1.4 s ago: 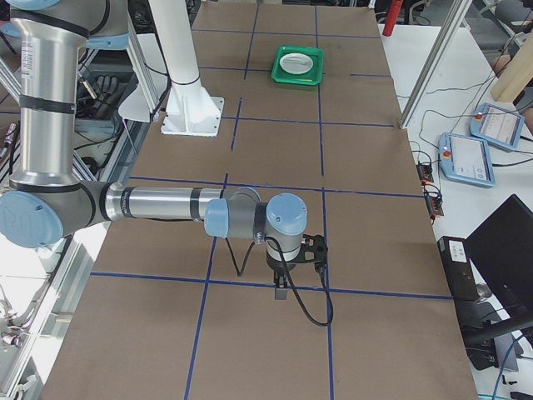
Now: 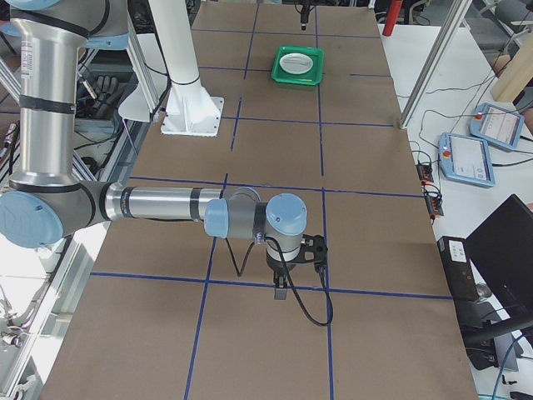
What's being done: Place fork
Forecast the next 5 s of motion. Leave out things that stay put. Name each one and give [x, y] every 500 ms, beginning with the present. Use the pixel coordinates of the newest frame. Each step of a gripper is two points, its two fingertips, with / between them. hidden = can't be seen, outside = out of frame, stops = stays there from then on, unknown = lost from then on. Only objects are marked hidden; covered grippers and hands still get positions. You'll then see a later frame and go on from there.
pale plastic fork: [297, 62] [297, 62] [297, 62] [297, 62] [297, 62] [296, 61] [295, 58] [295, 55] [297, 52] [298, 49] [300, 48]
right gripper: [303, 30]/[303, 27] [301, 43]/[301, 40] [298, 56]/[298, 53] [297, 64]/[297, 61] [296, 65]/[296, 62] [295, 64]/[295, 61] [294, 60]/[294, 58] [295, 56]/[295, 55] [296, 53]/[296, 51] [298, 50]/[298, 48] [300, 49]/[300, 47]

